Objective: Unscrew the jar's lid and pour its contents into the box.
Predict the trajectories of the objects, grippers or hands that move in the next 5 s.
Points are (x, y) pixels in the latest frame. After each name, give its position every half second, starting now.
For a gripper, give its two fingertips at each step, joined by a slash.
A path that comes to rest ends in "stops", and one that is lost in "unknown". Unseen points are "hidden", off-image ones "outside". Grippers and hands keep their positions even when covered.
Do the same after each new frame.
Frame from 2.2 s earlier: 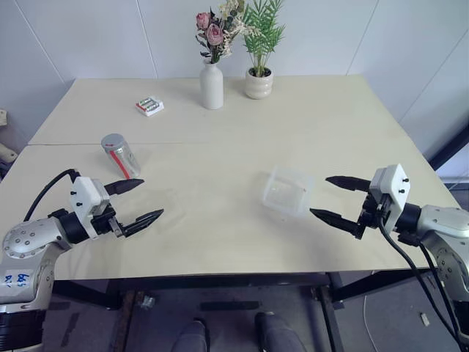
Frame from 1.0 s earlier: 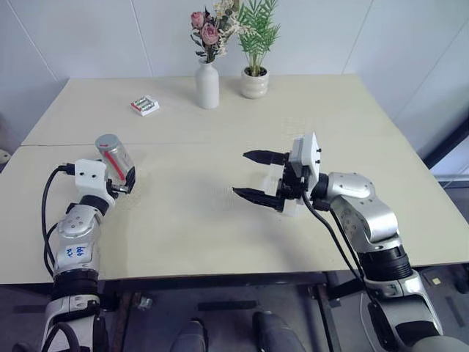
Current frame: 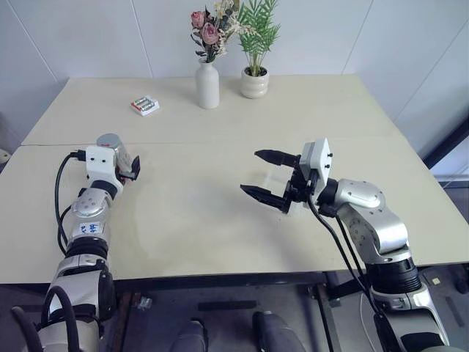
silver jar with red stripe: (117, 158) (135, 158) (158, 158) (195, 175) (210, 183) (214, 181) (214, 181) (214, 181) (219, 186) (224, 198) (223, 200)
round gray lid with red mark: (108, 142) (129, 143) (153, 144) (190, 159) (207, 164) (211, 164) (212, 163) (212, 163) (216, 167) (223, 179) (221, 182)
left gripper: (104, 150)/(138, 155) (125, 151)/(153, 157) (149, 152)/(169, 158) (189, 167)/(206, 178) (207, 173)/(221, 187) (210, 172)/(224, 185) (211, 171)/(224, 184) (211, 171)/(224, 185) (216, 175)/(229, 190) (223, 185)/(233, 204) (222, 187)/(231, 209)
right gripper: (254, 153)/(240, 186) (256, 153)/(241, 185) (259, 153)/(243, 183) (237, 147)/(218, 176) (219, 146)/(199, 173) (216, 146)/(193, 171) (213, 145)/(189, 170) (211, 147)/(192, 166) (211, 152)/(200, 172) (209, 166)/(210, 190) (207, 169)/(212, 200)

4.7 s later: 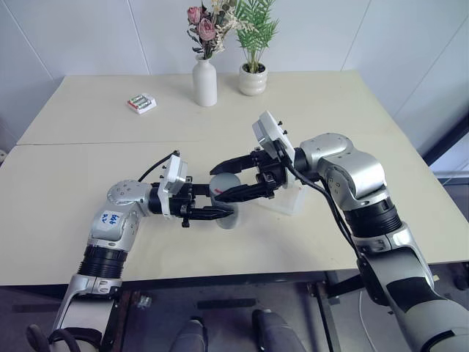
silver jar with red stripe: (226, 204) (220, 198) (216, 199) stops
round gray lid with red mark: (225, 186) (219, 180) (214, 181) stops
left gripper: (225, 189)/(234, 212) (220, 186)/(229, 208) (215, 187)/(225, 208) stops
right gripper: (209, 173)/(214, 198) (206, 167)/(211, 201) (206, 153)/(209, 191) (195, 160)/(193, 196) (198, 160)/(194, 195) (220, 155)/(214, 187) (245, 150)/(238, 178) (256, 147)/(249, 175) (213, 150)/(208, 183) (193, 162)/(190, 198) (200, 161)/(196, 194)

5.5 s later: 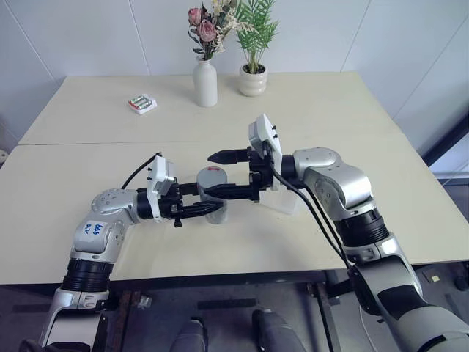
round gray lid with red mark: (212, 178) (210, 178) (211, 179) (212, 181) (212, 181) (212, 180) (213, 180) (208, 145) (274, 117) (346, 155) (355, 172)
right gripper: (207, 159)/(202, 191) (222, 154)/(218, 184) (234, 153)/(230, 182) (225, 160)/(223, 190) (211, 163)/(210, 195) (205, 165)/(204, 197) (201, 169)/(201, 194) (194, 137)/(194, 157) (262, 110)/(258, 125) (341, 149)/(330, 155) (349, 164)/(336, 173)

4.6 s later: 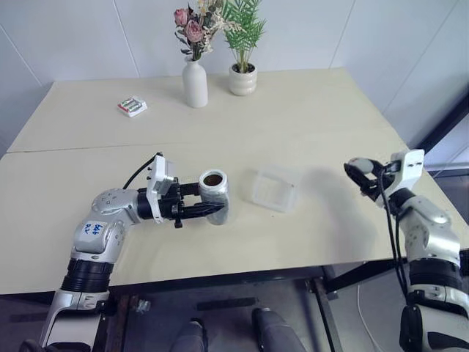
silver jar with red stripe: (215, 197) (216, 186) (216, 173) (216, 161) (260, 128) (309, 102) (309, 138) (298, 128) (219, 125) (130, 163) (118, 163)
round gray lid with red mark: (360, 166) (354, 173) (349, 178) (344, 183) (349, 185) (353, 187) (357, 188) (354, 188) hidden hidden hidden
small brown pellet: hidden hidden hidden hidden hidden hidden (292, 194) (289, 194) (284, 192) (281, 191) (281, 191)
left gripper: (214, 187)/(225, 205) (214, 177)/(226, 195) (215, 165)/(226, 182) (215, 153)/(226, 169) (262, 124)/(272, 130) (315, 103)/(325, 98) (317, 141)/(323, 140) (302, 130)/(310, 124) (214, 123)/(223, 116) (115, 156)/(141, 161) (103, 155)/(129, 160)
right gripper: (356, 160)/(344, 164) (347, 164)/(335, 176) (338, 166)/(326, 187) (330, 167)/(317, 199) (331, 180)/(316, 208) (336, 186)/(315, 209) (337, 177)/(313, 196) (334, 177)/(310, 195) (307, 174)/(290, 200) (265, 168)/(256, 208) (259, 176)/(254, 216)

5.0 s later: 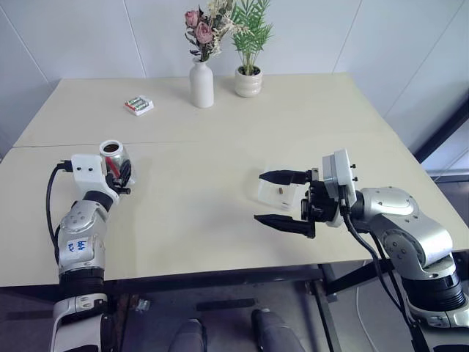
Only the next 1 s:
silver jar with red stripe: (118, 163) (118, 166) (110, 171)
left gripper: (103, 155)/(129, 160) (96, 165)/(130, 169) (100, 187)/(131, 211)
right gripper: (259, 176)/(254, 216) (260, 175)/(255, 213) (272, 177)/(267, 216)

